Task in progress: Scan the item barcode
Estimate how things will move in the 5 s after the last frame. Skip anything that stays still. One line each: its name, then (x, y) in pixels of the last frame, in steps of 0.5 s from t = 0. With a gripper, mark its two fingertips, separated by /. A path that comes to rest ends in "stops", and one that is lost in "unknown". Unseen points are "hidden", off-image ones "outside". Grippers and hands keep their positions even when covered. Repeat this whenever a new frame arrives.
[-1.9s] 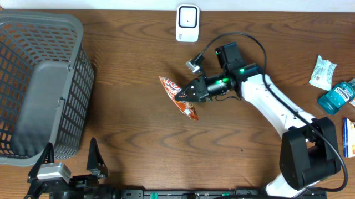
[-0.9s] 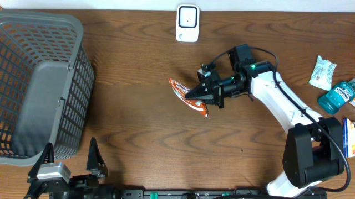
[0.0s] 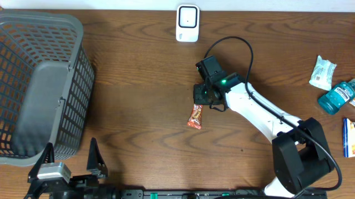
red-orange snack bar: (197, 107) (197, 107) (197, 108) (198, 109) (194, 108) (188, 107) (185, 102) (187, 94) (189, 77) (187, 44) (200, 37)
robot's right gripper: (196, 96)/(205, 96) (205, 92)/(205, 92) (204, 96)/(204, 96) (199, 106)/(199, 106) (191, 108)/(208, 109) (185, 108)/(185, 108) (184, 104)/(184, 104) (183, 103)/(183, 103) (189, 73)/(189, 73) (184, 34)/(184, 34) (191, 34)/(191, 34)

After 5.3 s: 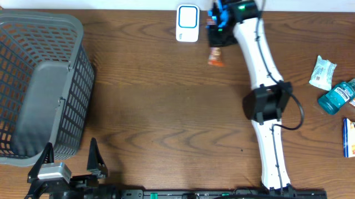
red-orange snack bar: (214, 40) (295, 57) (325, 77) (329, 86) stops
pale green wipes packet: (323, 73) (323, 73) hidden (340, 80) stops
teal mouthwash bottle: (337, 97) (337, 97) (341, 99) (345, 106) (346, 107) (346, 107) (346, 107) (346, 107) (346, 107) hidden hidden
robot's left gripper: (51, 143)/(92, 138) (51, 143)/(92, 138) (51, 143)/(92, 138) (52, 143)/(93, 138) (49, 124)/(88, 119) (88, 106)/(115, 100) (95, 105)/(123, 103) (91, 118)/(120, 117) (96, 129)/(124, 127) stops
robot's right gripper: (215, 42)/(215, 42) (297, 62)/(297, 62) (324, 81)/(324, 81) (324, 70)/(346, 86) (313, 15)/(341, 30) (287, 12)/(319, 23) (280, 33)/(313, 44) (267, 32)/(302, 39) (290, 38)/(334, 43) (315, 68)/outside (294, 77)/(338, 76)

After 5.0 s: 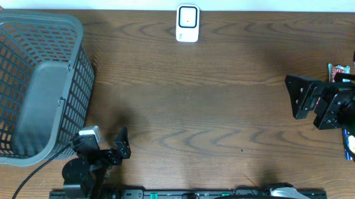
robot's left gripper: (96, 130)/(124, 128) (96, 130)/(124, 128) (97, 131)/(124, 128) (101, 148)/(128, 144) (101, 150)/(128, 146) (101, 150)/(128, 146) (101, 150)/(128, 146) (101, 150)/(128, 146) (98, 113)/(126, 113) stops
robot's right gripper: (294, 77)/(338, 76) (306, 79)/(354, 80) (340, 127)/outside (305, 117)/(344, 118) (280, 107)/(311, 109) (263, 110)/(290, 113) stops

